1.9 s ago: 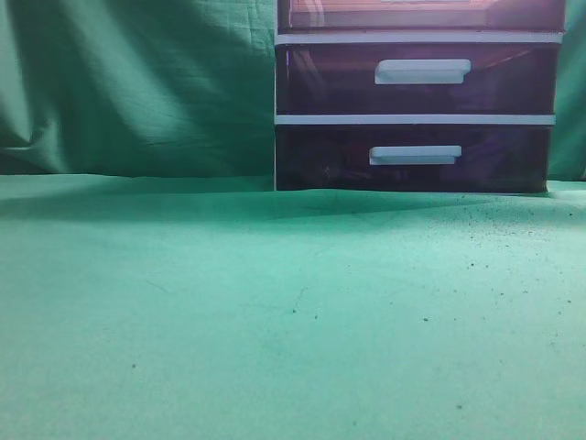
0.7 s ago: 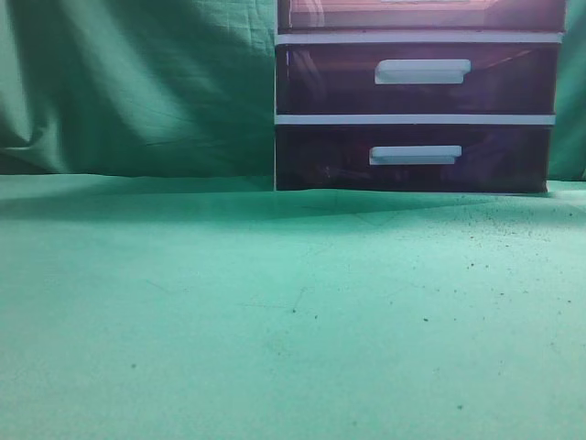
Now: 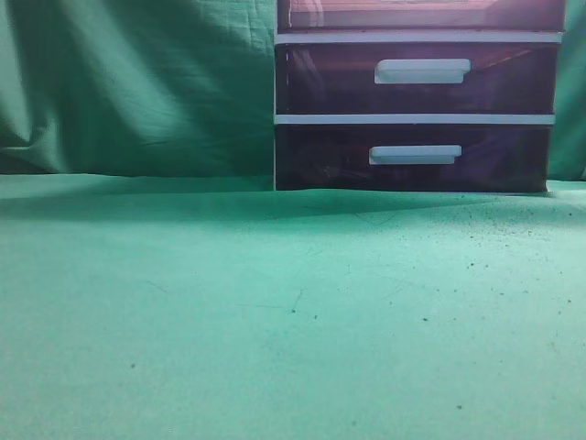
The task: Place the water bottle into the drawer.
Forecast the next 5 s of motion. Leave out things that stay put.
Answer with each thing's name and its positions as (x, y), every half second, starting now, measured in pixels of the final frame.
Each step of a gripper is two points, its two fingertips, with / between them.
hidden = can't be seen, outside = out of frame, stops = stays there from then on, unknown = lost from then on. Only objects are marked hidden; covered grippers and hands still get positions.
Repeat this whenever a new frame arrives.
clear water bottle: hidden hidden hidden hidden hidden hidden (25, 22) hidden hidden hidden (25, 5)

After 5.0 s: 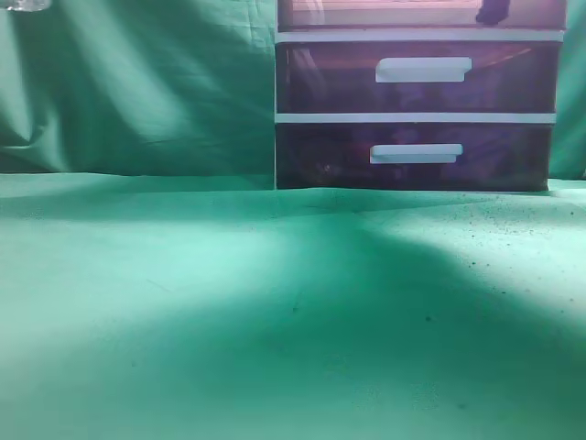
clear water bottle: (25, 5) (26, 6) (22, 8) (31, 4) hidden hidden (325, 5) (334, 5) (338, 7) (354, 6) (383, 8)
translucent purple drawer: (420, 15) (420, 15) (427, 14) stops
right gripper: (487, 22)/(487, 0) (474, 36)/(474, 0) (520, 13)/(520, 0) outside outside outside outside outside outside outside outside

